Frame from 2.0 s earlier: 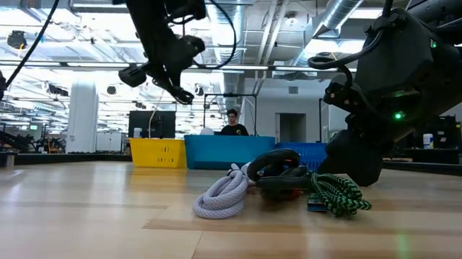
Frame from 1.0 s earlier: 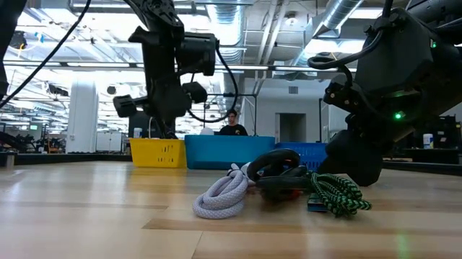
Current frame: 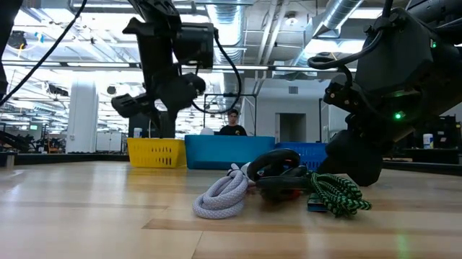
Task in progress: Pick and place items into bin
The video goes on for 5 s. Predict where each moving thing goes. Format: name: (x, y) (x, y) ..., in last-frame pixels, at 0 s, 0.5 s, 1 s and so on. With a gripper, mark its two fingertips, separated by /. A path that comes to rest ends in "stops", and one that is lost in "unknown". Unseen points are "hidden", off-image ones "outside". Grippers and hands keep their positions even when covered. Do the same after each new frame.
green and black braided cable: (335, 193) (335, 193) (335, 193) (336, 193) (336, 193) (342, 194) (344, 193) (306, 186) (275, 157) (254, 98) (240, 64)
black cable with red strap: (279, 176) (279, 176) (279, 176) (279, 176) (279, 176) (281, 177) (277, 177) (231, 174) (216, 173) (228, 172) (233, 172)
white braided cable: (225, 191) (225, 191) (225, 191) (225, 191) (225, 191) (225, 191) (216, 190) (170, 186) (151, 184) stops
robot's left gripper: (171, 123)/(160, 128) (171, 66)/(165, 64) (151, 20)/(139, 5) (149, 29)/(138, 13) (155, 30)/(145, 14) (155, 32)/(146, 16) (154, 36)/(146, 21) (155, 35)/(146, 19) (158, 34)/(151, 19) (163, 42)/(159, 28) (179, 45)/(176, 27)
robot's right gripper: (322, 173)/(332, 158) (320, 172)/(329, 158) (299, 174)/(308, 162) (305, 156)/(301, 145) (324, 158)/(308, 152) (317, 185)/(299, 178) (313, 184)/(307, 182) (324, 182)/(323, 181) (318, 142)/(318, 142) (296, 83)/(296, 83) (270, 48)/(270, 48)

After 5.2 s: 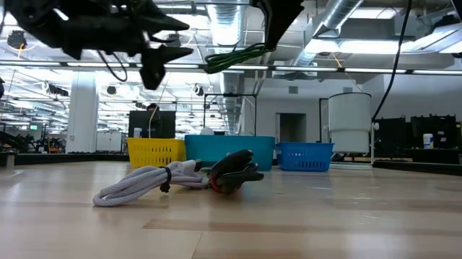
green and black braided cable: (237, 58) (235, 56) (232, 54) (232, 54) (234, 58) (222, 67) (193, 81) (172, 95) (165, 110) hidden hidden
robot's left gripper: (193, 48)/(190, 29) (236, 49)/(232, 26) (252, 56)/(250, 34) (251, 45)/(251, 43) (250, 47)/(250, 46) (240, 64)/(240, 63) (198, 76)/(198, 75) (181, 94)/(181, 94) (172, 111)/(173, 110) (178, 108)/(182, 104) (181, 81)/(183, 74)
robot's right gripper: (269, 48)/(269, 48) (270, 45)/(270, 45) (268, 42)/(268, 42) (264, 41)/(264, 41) (267, 38)/(263, 37) (269, 22)/(262, 11) (277, 40)/(272, 32) (284, 49)/(280, 48) (285, 46)/(281, 45) (285, 46)/(281, 45) (316, 56)/(305, 55)

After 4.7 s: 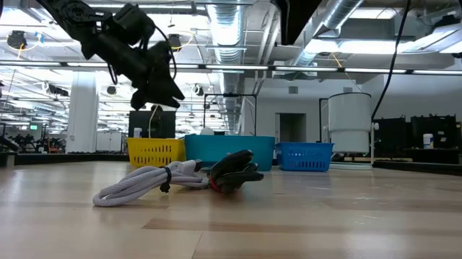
black cable with red strap: (233, 172) (233, 172) (233, 172) (233, 172) (234, 172) (243, 176) (243, 177) (243, 175) (243, 173) (240, 173) (234, 173)
robot's left gripper: (180, 104)/(184, 98) (179, 56)/(180, 48) (177, 44)/(177, 35) (163, 62)/(164, 52) (161, 53)/(161, 41) (161, 55)/(161, 43) stops
robot's right gripper: (289, 44)/(284, 44) (327, 95)/(309, 89) (288, 100)/(265, 89) (280, 143)/(247, 125) (234, 135)/(202, 109) (263, 158)/(229, 134) (269, 163)/(230, 139) (256, 148)/(224, 124) (274, 155)/(241, 133) (273, 158)/(234, 132) (265, 200)/(225, 173)

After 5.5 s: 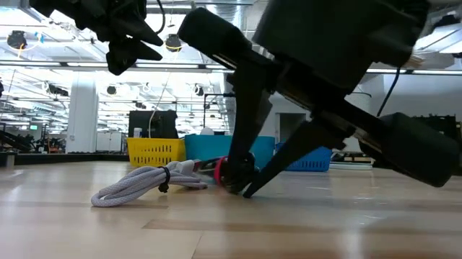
black cable with red strap: (229, 173) (212, 129) (192, 70) (178, 3) hidden hidden hidden hidden hidden hidden hidden
robot's left gripper: (162, 56)/(163, 45) (162, 56)/(163, 45) (163, 56)/(163, 46) (169, 64)/(171, 55) (191, 61)/(189, 57) (196, 21)/(191, 21) outside outside outside outside outside
robot's right gripper: (243, 195)/(226, 182) (231, 182)/(223, 175) (171, 64)/(168, 59) outside outside outside outside outside outside outside outside

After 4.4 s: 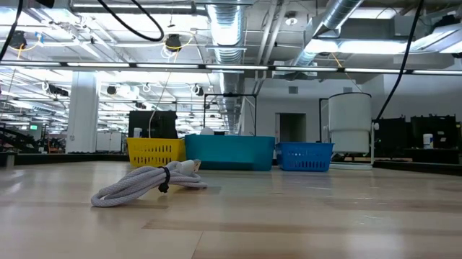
black cable with red strap: hidden hidden hidden hidden hidden (172, 116) (172, 139) stops
robot's left gripper: outside outside outside (173, 46)/(173, 46) (158, 101)/(158, 101) (159, 118)/(159, 118) (156, 118)/(160, 118) (158, 119)/(160, 117) (145, 108)/(136, 105) (162, 78)/(148, 84) (152, 121)/(132, 131)

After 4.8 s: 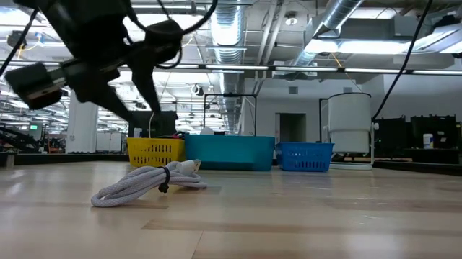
white braided cable: (149, 183) (149, 183) (149, 183) (149, 183) (149, 183) (149, 183) (148, 183) (148, 183) (148, 179) (147, 166) (152, 139)
robot's left gripper: (161, 114)/(144, 124) (150, 92)/(128, 105) (143, 86)/(121, 100) (155, 107)/(129, 127) (175, 114)/(145, 134) (169, 139)/(140, 157) (168, 163)/(138, 179) (173, 175)/(143, 190) (162, 181)/(152, 185) (160, 166)/(157, 167) (161, 141)/(158, 141)

